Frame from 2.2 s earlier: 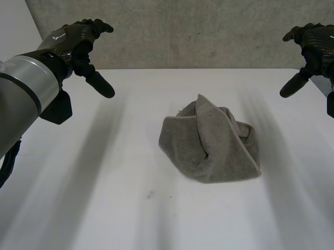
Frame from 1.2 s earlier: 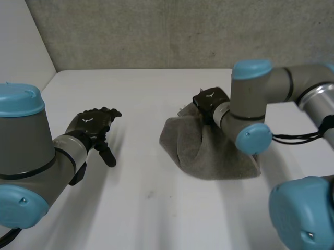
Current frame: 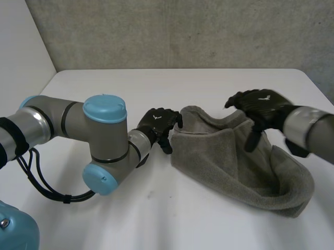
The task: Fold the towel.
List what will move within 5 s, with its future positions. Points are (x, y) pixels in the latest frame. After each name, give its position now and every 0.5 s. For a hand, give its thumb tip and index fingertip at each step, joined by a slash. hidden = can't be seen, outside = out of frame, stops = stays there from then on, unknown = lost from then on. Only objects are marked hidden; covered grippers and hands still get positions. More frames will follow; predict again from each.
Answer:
gray towel: (241, 162) (221, 135) (172, 65) (141, 135) (145, 155) (156, 104) (178, 124) (176, 146) (166, 151) (163, 151) (162, 151)
left robot hand: (169, 152)/(181, 126) (167, 157)/(180, 131) outside (150, 165)/(161, 146) (127, 193)/(140, 172) (116, 94)/(123, 76) (129, 156)/(136, 143) (128, 196)/(136, 183) (120, 190)/(128, 177) (116, 185)/(123, 173) (113, 182)/(121, 171)
right robot hand: (249, 149)/(226, 106) (228, 145)/(218, 128) outside (212, 121)/(189, 94) (176, 124)/(145, 97) (214, 46)/(202, 37) (240, 143)/(230, 136) (225, 143)/(204, 114) (192, 152)/(174, 134) (185, 155)/(170, 143) (186, 154)/(172, 144)

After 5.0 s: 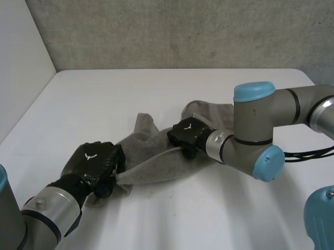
gray towel: (162, 151) (181, 117) (196, 138) (167, 62) (170, 100) (172, 138) (176, 139) (179, 140) (186, 140) (194, 139) (202, 138)
left robot hand: (113, 182)/(121, 171) (100, 106)/(107, 95) (110, 94)/(117, 84) (89, 22)/(95, 15) (101, 99)/(107, 93) (113, 177)/(120, 170) (117, 165)/(124, 158) (122, 154)/(129, 146) (116, 138)/(123, 130) (107, 122)/(115, 113) (99, 105)/(108, 96)
right robot hand: (186, 154)/(172, 144) (231, 65)/(221, 50) (240, 92)/(228, 79) (237, 29)/(230, 14) (241, 86)/(233, 73) (245, 142)/(235, 132) (225, 164)/(212, 140) (206, 187)/(189, 148) (228, 168)/(212, 135) (260, 140)/(246, 117) (292, 111)/(280, 98)

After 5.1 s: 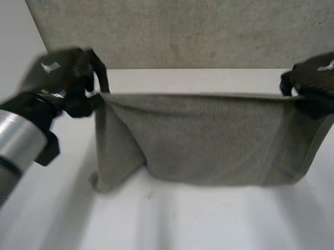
gray towel: (204, 138) (164, 46) (175, 101) (187, 129) (195, 138) (194, 139) (189, 131) (197, 115) (205, 116) (212, 117) (183, 155)
left robot hand: (97, 102)/(106, 92) outside (97, 174)/(103, 167) (112, 164)/(120, 147) (131, 152)/(141, 121) (114, 147)/(121, 109) (88, 151)/(93, 111) (112, 164)/(126, 122) (104, 147)/(114, 120) (96, 130)/(102, 117) (81, 125)/(87, 114)
right robot hand: (298, 105)/(287, 95) outside (243, 166)/(234, 156) (254, 176)/(244, 166) (268, 189)/(257, 178) (283, 181)/(271, 169) (296, 149)/(285, 138) (295, 90)/(285, 79) (295, 79)/(287, 68) (295, 69)/(288, 58) (284, 119)/(275, 108)

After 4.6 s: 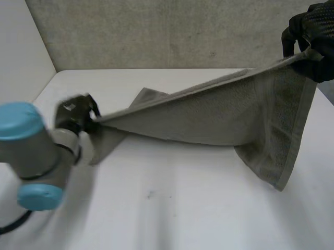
gray towel: (214, 117) (175, 164) (170, 42) (170, 90) (170, 130) (173, 137) (175, 143) (176, 142) (175, 146) (187, 148) (195, 148)
left robot hand: (94, 127)/(99, 116) (78, 125)/(85, 114) outside outside (90, 155)/(96, 142) (86, 143)/(93, 130) (83, 132)/(91, 118) (84, 128)/(93, 109) (88, 152)/(97, 110) (90, 166)/(99, 118) (90, 166)/(98, 116)
right robot hand: (295, 67)/(288, 56) (281, 132)/(272, 121) outside outside (272, 153)/(263, 142) (276, 146)/(265, 134) (281, 139)/(267, 125) (279, 131)/(264, 112) (275, 159)/(260, 128) (298, 162)/(288, 146) (228, 119)/(212, 103)

